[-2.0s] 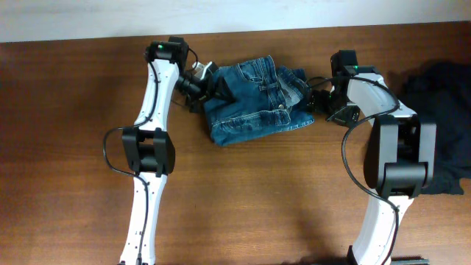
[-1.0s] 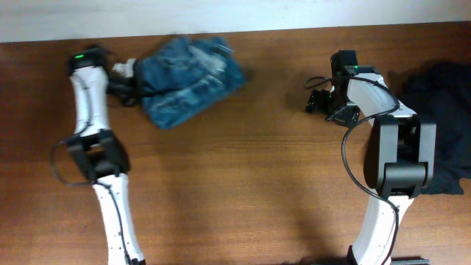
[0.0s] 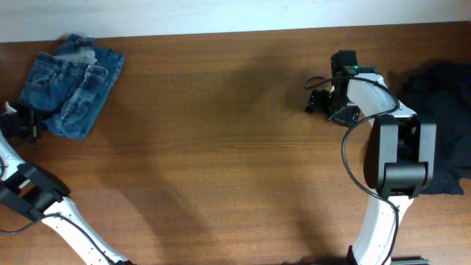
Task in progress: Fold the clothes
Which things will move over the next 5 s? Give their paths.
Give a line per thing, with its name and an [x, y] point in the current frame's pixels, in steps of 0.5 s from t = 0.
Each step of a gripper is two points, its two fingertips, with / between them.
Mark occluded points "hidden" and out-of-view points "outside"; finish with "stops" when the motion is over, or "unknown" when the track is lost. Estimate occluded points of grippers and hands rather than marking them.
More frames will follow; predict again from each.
folded blue jeans: [71, 86] [66, 76] [68, 71] stops
robot's left gripper: [57, 116]/[57, 114] [58, 102]/[58, 100] [62, 103]/[60, 94] [68, 108]/[66, 92] [60, 120]/[63, 100] [49, 130]/[56, 110] [50, 124]/[57, 105] [59, 113]/[66, 94] [62, 115]/[70, 96] [44, 120]/[53, 101] [13, 91]/[25, 74]

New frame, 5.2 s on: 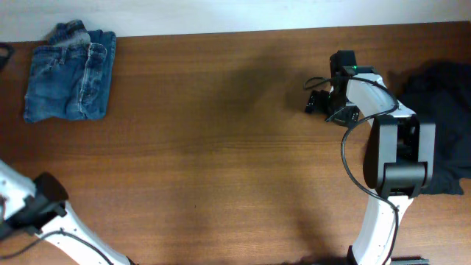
robot's left gripper: outside/[11, 48] outside/[22, 44] [22, 103]/[55, 78] [26, 106]/[58, 81] stops
robot's right gripper: [311, 114]/[340, 124] [309, 116]/[338, 126] [308, 119]/[338, 129] [291, 133]/[326, 137] [303, 140]/[343, 143] [349, 168]/[398, 177] [371, 191]/[422, 202] [374, 175]/[424, 188] [371, 150]/[407, 168] [350, 146]/[384, 152] [347, 148]/[381, 150]

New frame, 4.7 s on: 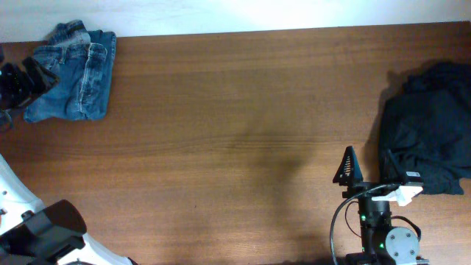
robot's left gripper: [26, 107]/[58, 81] [26, 107]/[58, 81] [26, 107]/[58, 81] [26, 107]/[58, 81] [35, 103]/[69, 80] [100, 102]/[140, 97] [116, 149]/[155, 149] [125, 153]/[165, 156] [122, 164]/[162, 166] [116, 172]/[156, 169] [116, 172]/[156, 169]
robot's right gripper: [351, 147]/[386, 150] [343, 150]/[377, 153] [335, 156]/[369, 160] stops

